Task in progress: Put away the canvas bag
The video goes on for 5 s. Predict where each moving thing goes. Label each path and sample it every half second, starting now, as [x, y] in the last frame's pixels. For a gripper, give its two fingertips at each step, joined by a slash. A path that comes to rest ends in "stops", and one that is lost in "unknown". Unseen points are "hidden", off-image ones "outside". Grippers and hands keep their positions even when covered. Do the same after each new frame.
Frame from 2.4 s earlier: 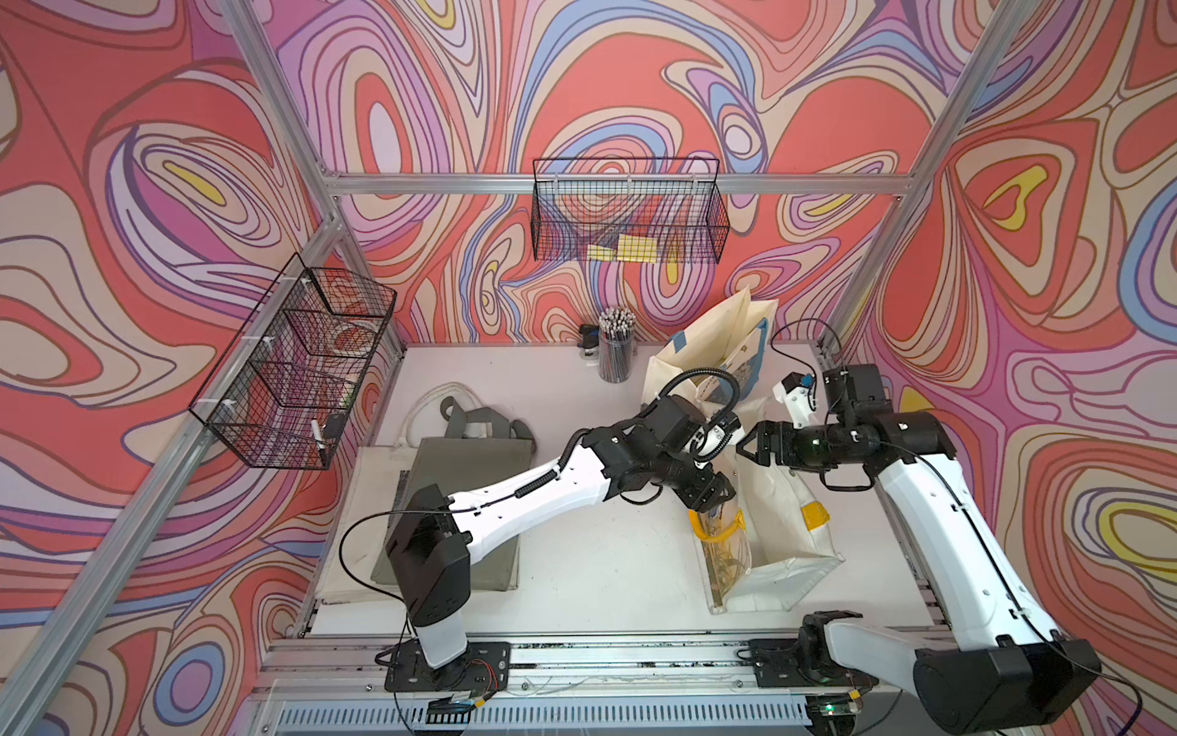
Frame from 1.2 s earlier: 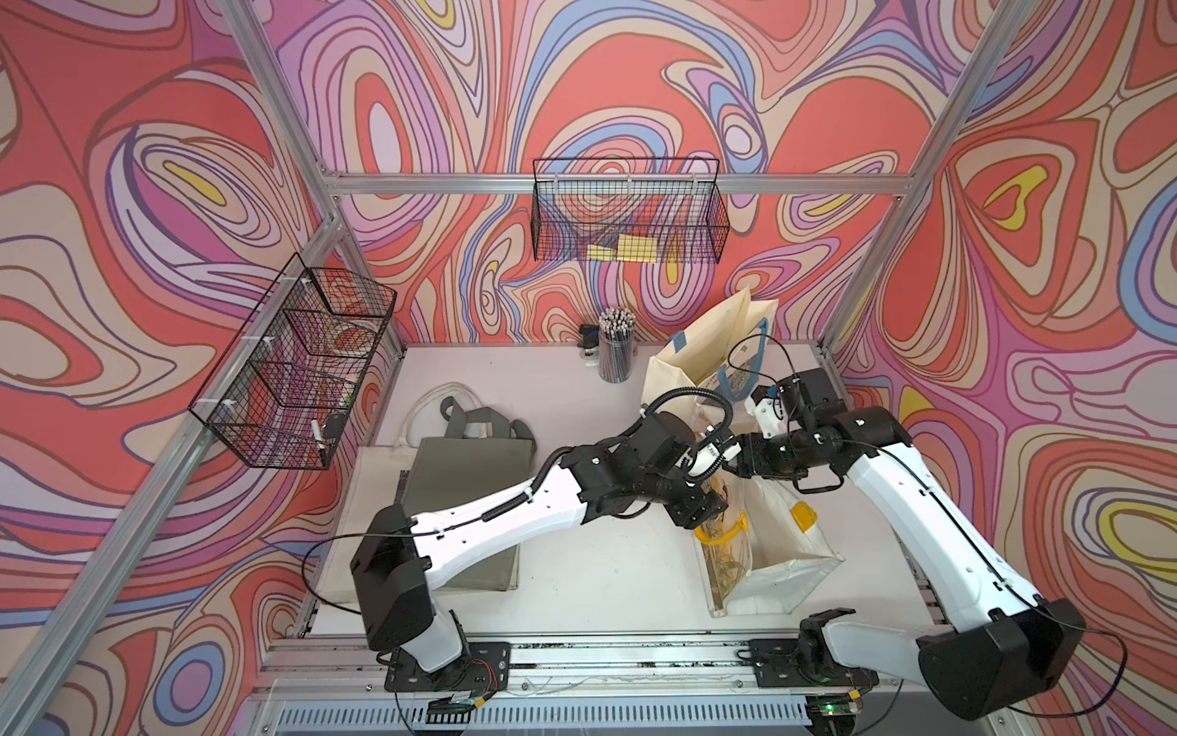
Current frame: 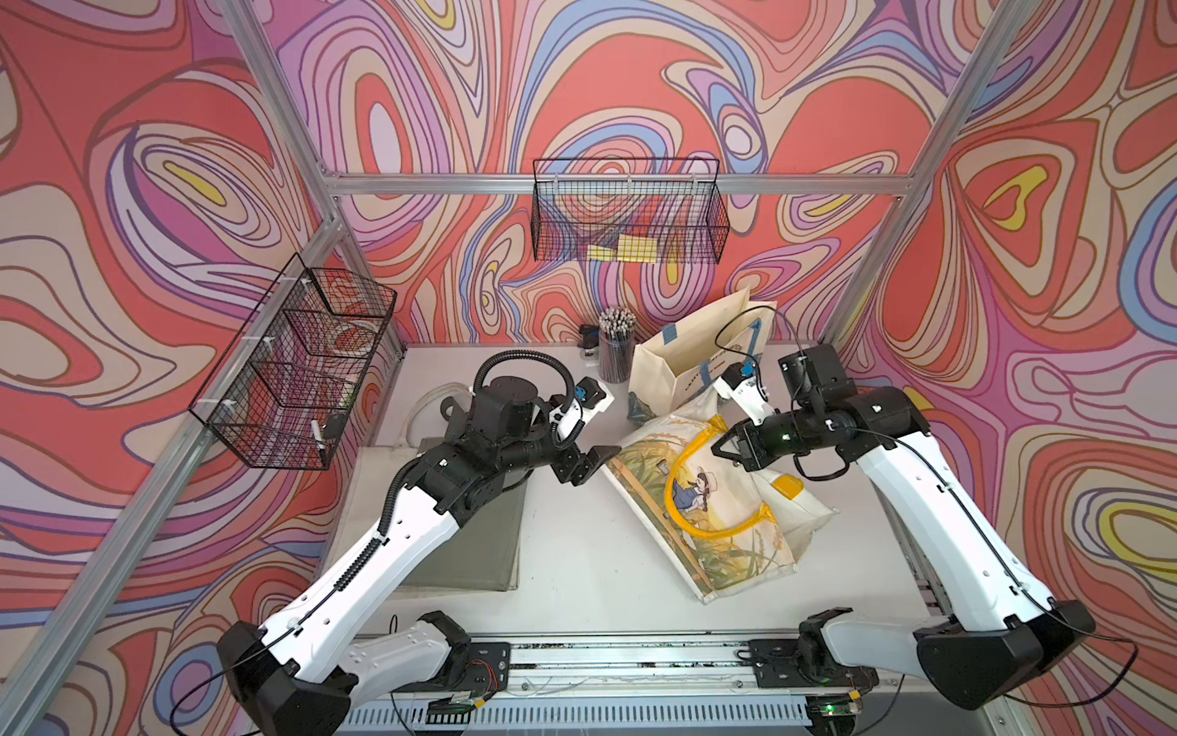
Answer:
printed canvas bag with yellow handles: [715, 500] [695, 506] [679, 530] [677, 542] [677, 545] [680, 539] [686, 531] [684, 521] [679, 516] [650, 508] [630, 503]
robot's left gripper: [596, 414]/[619, 449] [617, 428]/[633, 467] [626, 480]/[627, 480] [621, 496]/[622, 497] [623, 498]/[623, 499] [603, 444]/[622, 482] [619, 429]/[635, 473] [628, 448]/[632, 464] [626, 457]/[628, 462] [600, 449]/[601, 454] [579, 437]/[581, 443]
robot's right gripper: [714, 450]/[716, 449] [688, 460]/[689, 459] [669, 479]/[675, 473] [649, 485]/[662, 474] [646, 480]/[648, 479] [654, 477]/[655, 474] [656, 477]/[657, 473] [655, 471]/[657, 467] [651, 478]/[659, 456] [667, 493]/[681, 462] [664, 503]/[679, 468]

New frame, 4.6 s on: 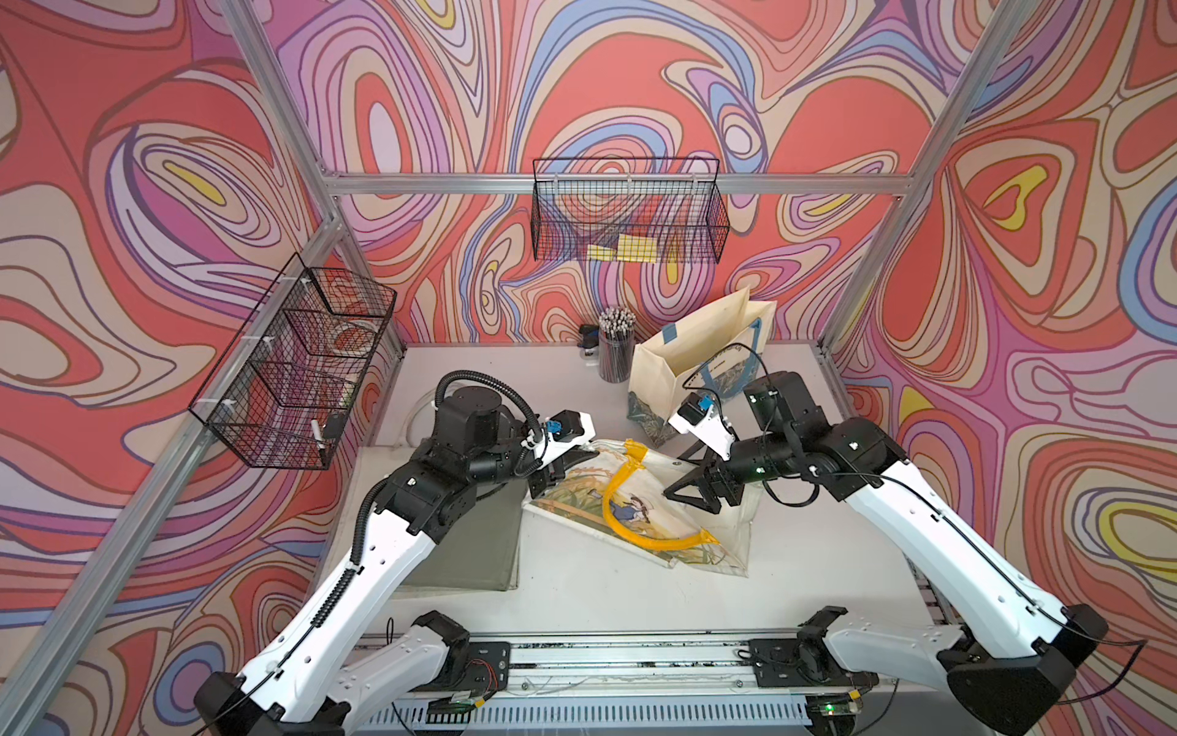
printed canvas bag with yellow handles: [644, 506] [628, 502] [617, 494] [616, 490] [616, 488] [620, 488] [632, 490] [647, 504] stops
robot's left gripper: [595, 446]/[596, 452] [576, 436]/[578, 441] [571, 428]/[573, 432] [573, 423]/[575, 427] [575, 423]/[577, 427] [573, 426]/[575, 431] [549, 417]/[568, 458] [621, 436]/[627, 483] [633, 421]/[640, 469] [636, 433]/[640, 468] [628, 464]/[628, 467]
robot's right gripper: [667, 494]/[680, 464] [664, 505]/[680, 469] [663, 504]/[680, 466] [655, 502]/[669, 464] [663, 496]/[680, 458] [669, 480]/[670, 478] [675, 474]/[677, 469] [683, 481]/[685, 475] [688, 481]/[690, 476] [683, 481]/[685, 475] [678, 486]/[684, 475]

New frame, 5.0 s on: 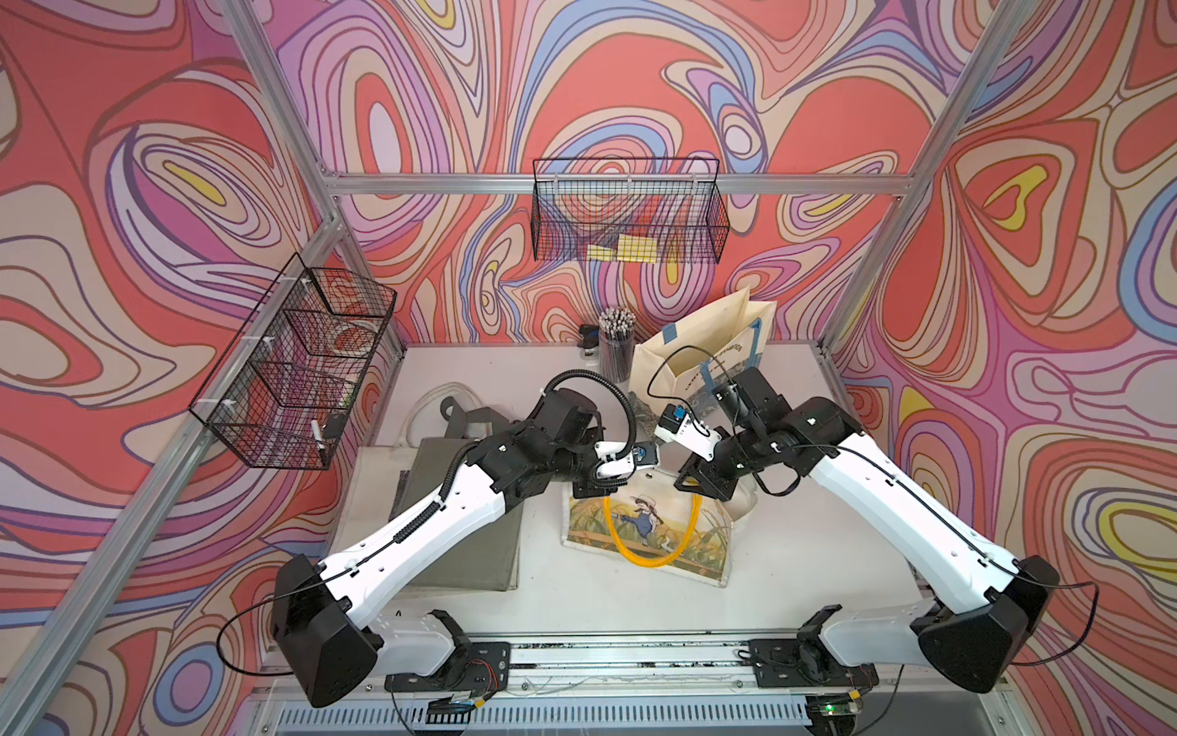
printed canvas bag with yellow handles: [653, 512] [627, 504] [615, 493] [611, 493] [608, 498] stops
robot's left gripper: [628, 464]/[628, 467] [592, 464]/[593, 466] [582, 462]/[583, 468] [594, 443]/[601, 477] [639, 440]/[642, 486] [651, 442]/[653, 489] [659, 451]/[660, 493] [669, 461]/[670, 485] [669, 471]/[669, 474] [660, 468]/[660, 473] [648, 462]/[647, 467]
robot's right gripper: [678, 486]/[684, 475] [699, 443]/[727, 423] [713, 481]/[742, 479] [691, 470]/[716, 470] [681, 476]/[702, 474] [669, 477]/[686, 467] [666, 478]/[684, 461] [666, 471]/[691, 453] [673, 473]/[703, 457] [697, 481]/[732, 450] [693, 514]/[710, 468]

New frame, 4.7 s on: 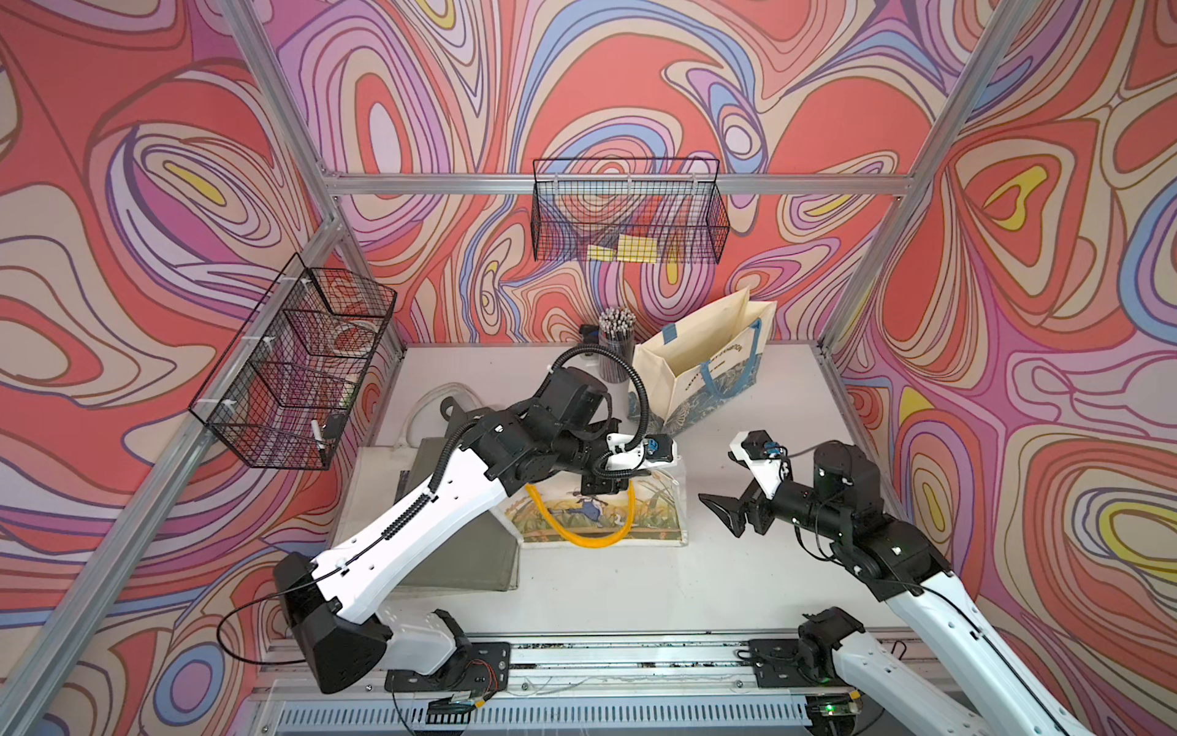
printed canvas bag with yellow handles: [598, 500] [602, 502] [608, 504] [610, 509] [618, 506] [627, 502] [623, 502] [611, 487] [605, 478] [628, 474] [648, 470]
robot's left gripper: [648, 466]/[648, 472] [653, 463]/[653, 469] [662, 472]/[661, 478] [661, 474]/[660, 480] [670, 456]/[669, 476] [694, 445]/[695, 465] [692, 452]/[692, 457] [668, 422]/[668, 426] [657, 406]/[658, 411] [641, 380]/[648, 424] [675, 389]/[675, 438]
robot's right gripper: [700, 495]/[730, 456] [687, 506]/[704, 461] [684, 493]/[703, 445] [683, 505]/[688, 474] [685, 487]/[686, 484] [688, 480]/[689, 476] [685, 496]/[692, 471] [681, 498]/[689, 472] [685, 487]/[685, 485] [698, 475]/[699, 472] [714, 453]/[715, 449]

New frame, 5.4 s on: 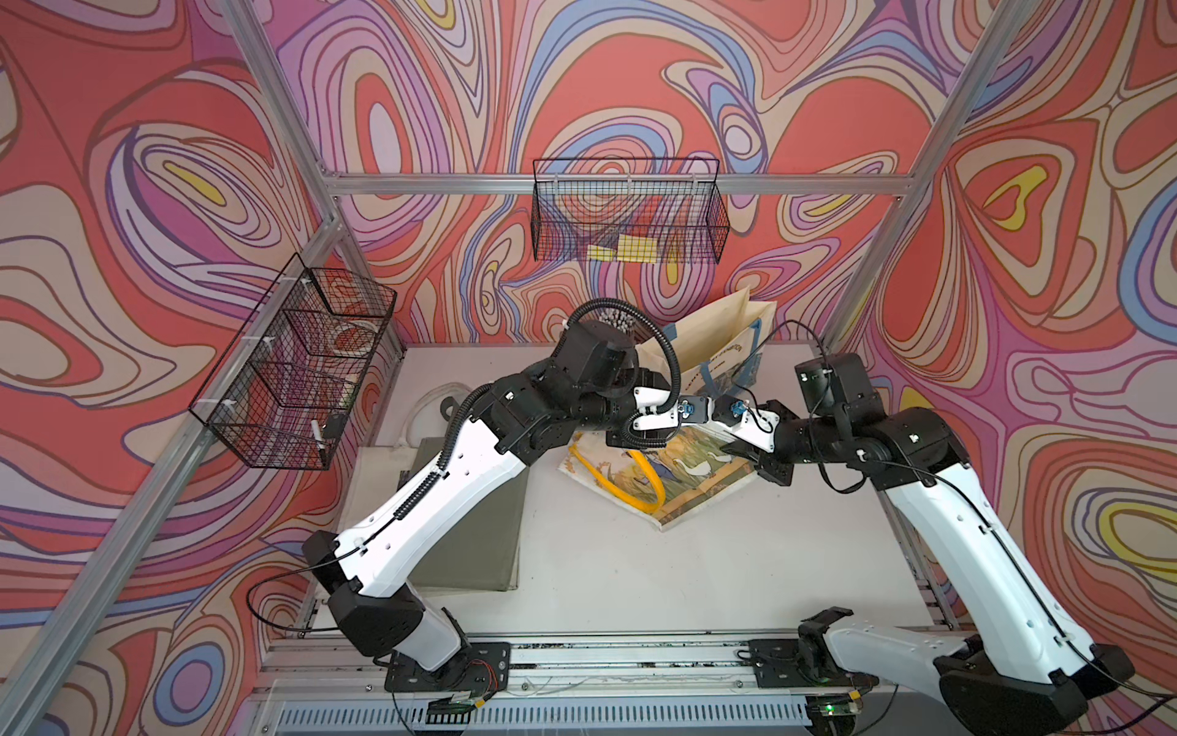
printed canvas bag with yellow handles: [658, 466] [661, 470] [656, 475] [658, 480] [663, 484] [665, 482] [653, 484] [638, 483] [639, 481] [650, 496] [669, 517]
robot's left gripper: [675, 394]/[675, 427] [671, 410]/[671, 414] [647, 428]/[647, 432] [633, 427]/[634, 431] [666, 403]/[671, 454] [686, 422]/[686, 446] [669, 441]/[669, 444] [647, 430]/[647, 433] [649, 434]/[650, 436] [655, 422]/[658, 450] [680, 420]/[684, 456]
robot's right gripper: [723, 448]/[724, 444] [724, 451]/[726, 441] [705, 476]/[711, 451] [709, 466]/[709, 464] [715, 449]/[716, 445] [717, 446]/[718, 442] [703, 468]/[711, 440] [685, 480]/[694, 449] [683, 466]/[692, 441] [682, 457]/[684, 452] [683, 457]/[684, 454]

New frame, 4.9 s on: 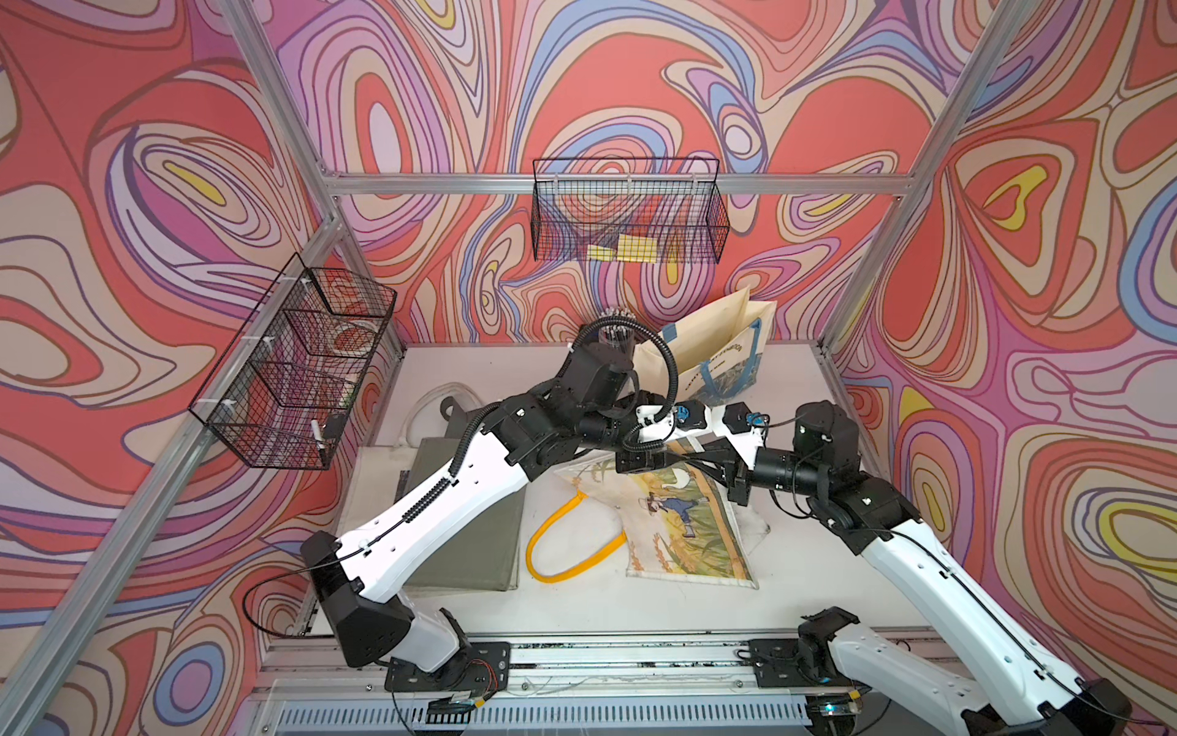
printed canvas bag with yellow handles: [669, 517] [669, 516] [668, 511] [667, 498] [663, 483] [645, 464] [662, 457] [679, 451] [685, 458] [684, 464] [675, 467]
robot's left gripper: [683, 423]/[686, 457] [665, 402]/[676, 451] [675, 438]/[675, 442] [658, 428]/[659, 432] [651, 418]/[651, 422] [632, 389]/[632, 393] [619, 367]/[629, 413] [670, 388]/[673, 445] [666, 395]/[668, 436] [655, 417]/[656, 419] [625, 410]/[626, 413]
robot's right gripper: [683, 456]/[684, 454] [684, 460]/[684, 457] [684, 460]/[686, 455] [687, 485]/[700, 449] [690, 496]/[706, 460] [696, 496]/[705, 477] [711, 474]/[712, 472] [724, 451]/[724, 449] [730, 456]/[730, 454] [721, 466]/[728, 447] [708, 482]/[719, 454]

